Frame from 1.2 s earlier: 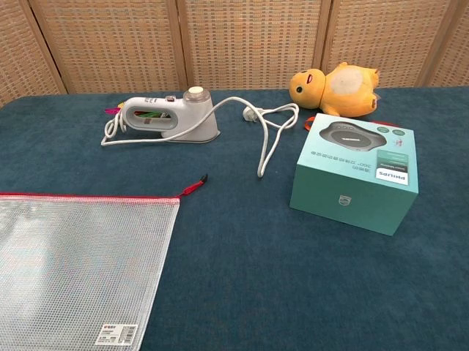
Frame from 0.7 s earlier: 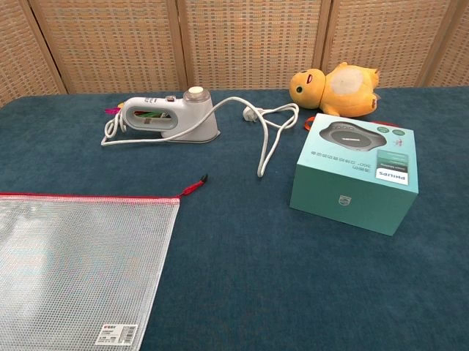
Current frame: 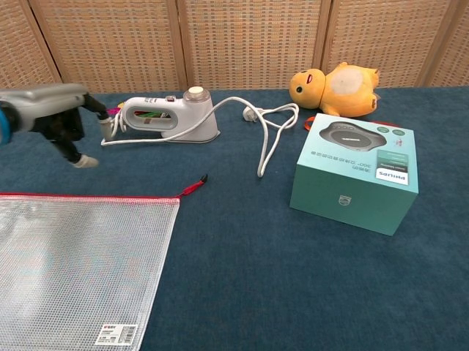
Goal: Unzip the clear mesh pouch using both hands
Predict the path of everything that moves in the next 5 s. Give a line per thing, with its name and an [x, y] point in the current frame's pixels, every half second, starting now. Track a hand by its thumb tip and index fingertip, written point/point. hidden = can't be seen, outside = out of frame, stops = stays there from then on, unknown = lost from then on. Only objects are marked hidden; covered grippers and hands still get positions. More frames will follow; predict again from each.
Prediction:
clear mesh pouch with red zipper: [53, 266] [53, 266] [53, 266] [53, 266] [53, 266] [53, 266] [56, 266] [75, 259] [116, 243] [159, 226] [181, 219]
left robot hand: [96, 163]/[108, 138] [165, 172]/[172, 163] [189, 185]/[194, 177] [196, 189]/[200, 182] [200, 191]/[203, 185] [203, 193]/[206, 189] [206, 188]/[209, 184] [206, 163]/[210, 158] [218, 121]/[222, 115] [238, 84]/[241, 77] [254, 67]/[255, 60]
right robot hand: outside outside outside outside outside outside outside outside outside [396, 141]/[357, 103] [294, 135]/[281, 119]

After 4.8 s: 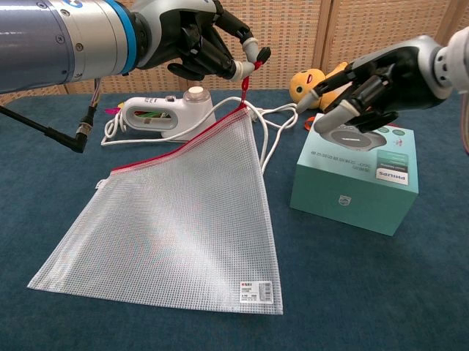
clear mesh pouch with red zipper: [179, 219] [184, 217] [187, 217] [189, 215] [193, 203] [199, 189] [217, 165] [236, 127] [254, 117] [236, 159] [223, 197]
left robot hand: [252, 67]/[254, 60] [256, 67]/[258, 60] [260, 68]/[261, 61] [258, 68]/[258, 61] [245, 70]/[245, 63] [211, 74]/[212, 67] [165, 77]/[166, 70] [111, 75]/[114, 69] [64, 78]/[67, 72] [65, 90]/[83, 43] outside
right robot hand: [316, 129]/[298, 110] [260, 144]/[257, 132] [242, 131]/[249, 127] [246, 130]/[250, 126] [249, 119]/[253, 116] [251, 93]/[256, 90] [272, 56]/[276, 53] [309, 16]/[314, 13] [344, 12]/[349, 8] [342, 38]/[343, 22] [422, 83]/[397, 11]

